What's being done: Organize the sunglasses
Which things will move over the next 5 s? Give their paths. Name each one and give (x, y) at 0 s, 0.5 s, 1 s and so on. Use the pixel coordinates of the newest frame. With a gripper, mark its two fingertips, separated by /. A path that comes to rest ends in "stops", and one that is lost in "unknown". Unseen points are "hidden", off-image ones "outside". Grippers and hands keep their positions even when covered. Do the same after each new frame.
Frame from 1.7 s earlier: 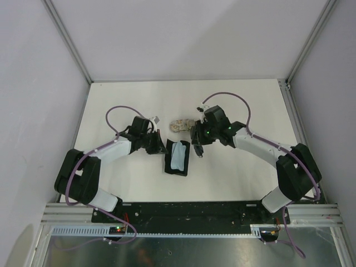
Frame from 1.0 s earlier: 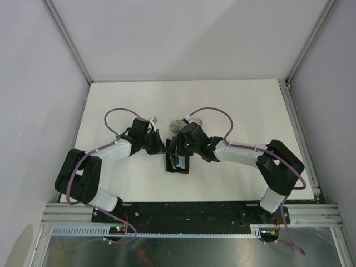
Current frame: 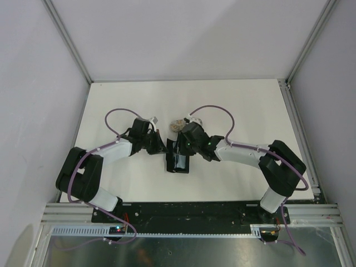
robot's right gripper: (174, 151)/(178, 151) (172, 157)/(172, 157) (175, 163)/(175, 163) (183, 161)/(183, 161) (183, 160)/(184, 160) (174, 153)/(176, 153) (174, 155)/(177, 154) (176, 154)/(179, 153) (174, 153)/(177, 152) (174, 155)/(176, 155) (175, 155)/(175, 155)

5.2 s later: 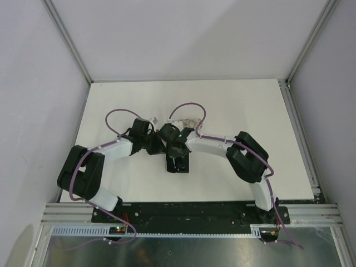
robot's right gripper: (176, 155)/(176, 155) (175, 155)/(175, 155) (175, 150)/(175, 150) (175, 152)/(175, 152) (174, 151)/(174, 151) (176, 152)/(176, 152) (174, 152)/(174, 152) (176, 153)/(176, 153) (180, 152)/(180, 152) (182, 154)/(182, 154) (184, 153)/(186, 154)

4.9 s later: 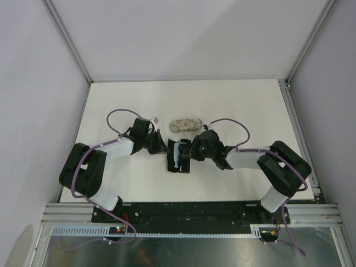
robot's left gripper: (169, 151)/(169, 151) (169, 150)/(169, 150) (170, 147)/(170, 147) (179, 145)/(181, 145) (188, 151)/(190, 151) (189, 155)/(190, 155) (186, 142)/(186, 142) (178, 145)/(178, 145) (181, 147)/(181, 147) (183, 147)/(183, 147) (174, 145)/(174, 145)
robot's right gripper: (183, 153)/(185, 154) (189, 150)/(192, 151) (189, 158)/(190, 159) (183, 159)/(184, 159) (185, 158)/(186, 158) (192, 151)/(192, 151) (196, 149)/(196, 149) (196, 150)/(197, 150) (193, 157)/(194, 157) (187, 156)/(187, 156) (192, 150)/(192, 150)

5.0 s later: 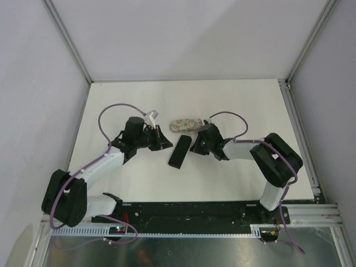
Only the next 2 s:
black folding glasses case: (180, 152) (173, 149) (169, 153) stops
robot's left gripper: (172, 145)/(172, 145) (163, 156)/(163, 156) (160, 156)/(160, 156) (147, 142)/(151, 142) (120, 133)/(139, 133)
robot's right gripper: (191, 149)/(191, 149) (173, 140)/(173, 140) (175, 137)/(175, 137) (210, 124)/(215, 124) (243, 129)/(263, 133)

